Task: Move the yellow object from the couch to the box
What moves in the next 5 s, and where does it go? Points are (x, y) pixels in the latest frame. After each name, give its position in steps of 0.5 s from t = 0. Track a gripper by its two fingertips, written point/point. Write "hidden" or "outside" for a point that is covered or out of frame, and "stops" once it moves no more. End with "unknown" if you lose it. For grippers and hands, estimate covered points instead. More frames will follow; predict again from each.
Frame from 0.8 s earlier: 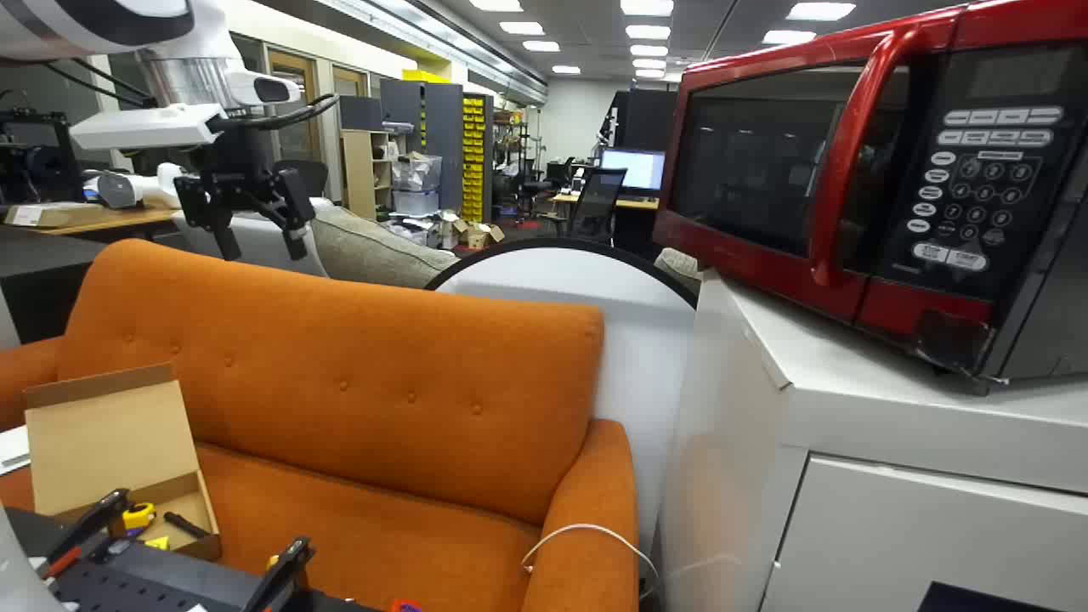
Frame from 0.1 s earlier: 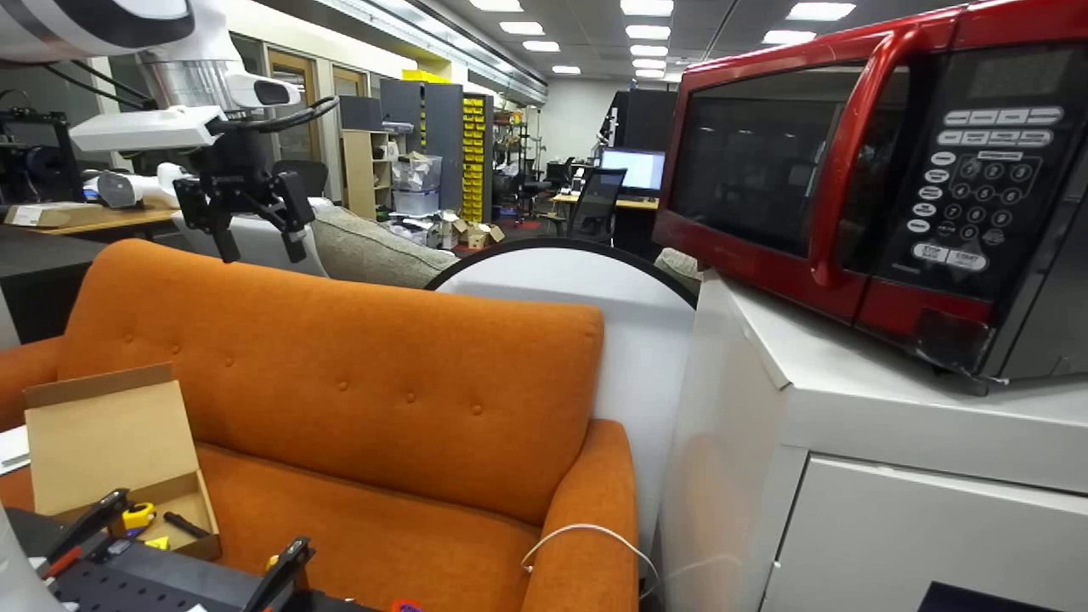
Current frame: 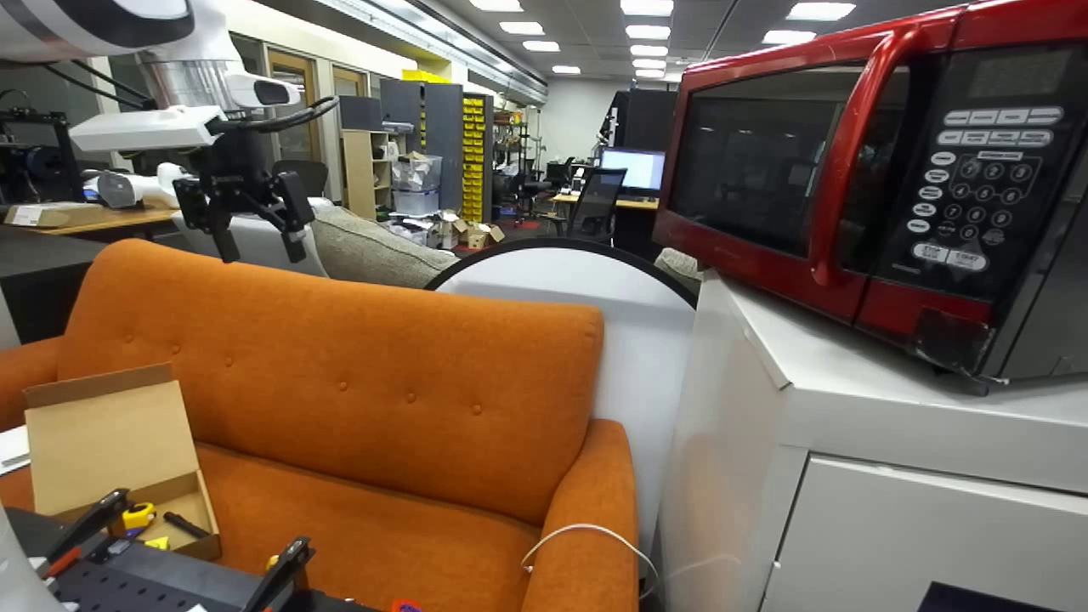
gripper: (299, 258)/(238, 259) (261, 288)/(194, 285) (266, 314)/(202, 312) (266, 312)/(202, 311) (269, 354)/(206, 357) (268, 391)/(207, 394) (267, 391)/(205, 394) (260, 444)/(201, 445) (247, 483)/(191, 476) (242, 496)/(186, 489) (278, 538)/(227, 536)

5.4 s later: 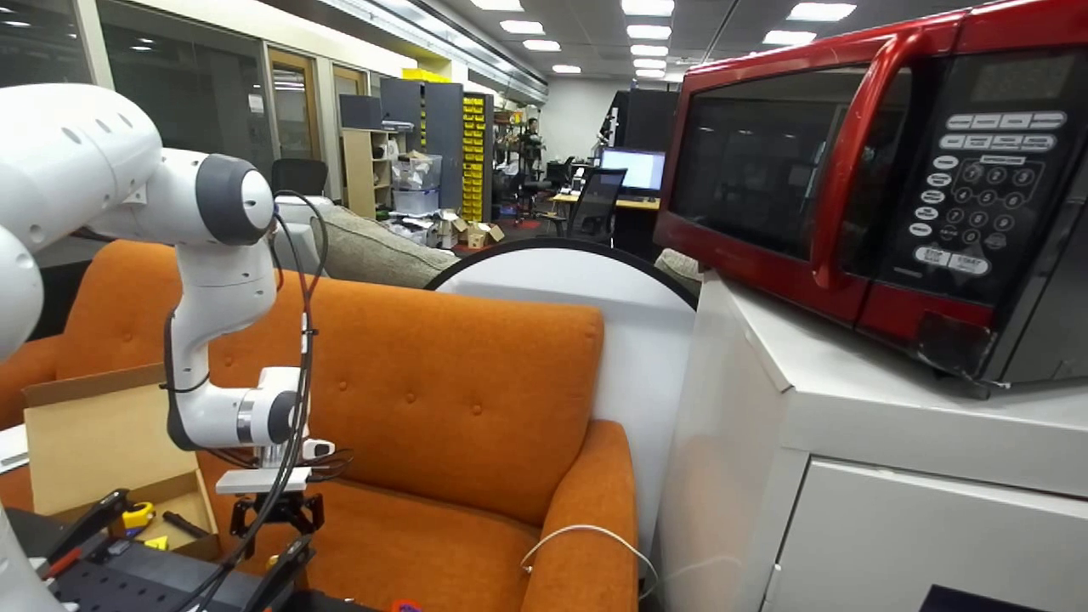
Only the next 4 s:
small yellow object: (280, 564) (280, 564) (280, 564) (265, 531) (247, 493) (216, 459) (167, 468) (157, 509) (144, 529)
gripper: (302, 548)/(252, 552) (306, 564)/(256, 568) (304, 567)/(268, 571) (293, 572)/(278, 573) (291, 538)/(276, 538) (231, 450)/(216, 449) (176, 448)/(158, 448) (189, 453)/(149, 453) (236, 454)/(184, 455)

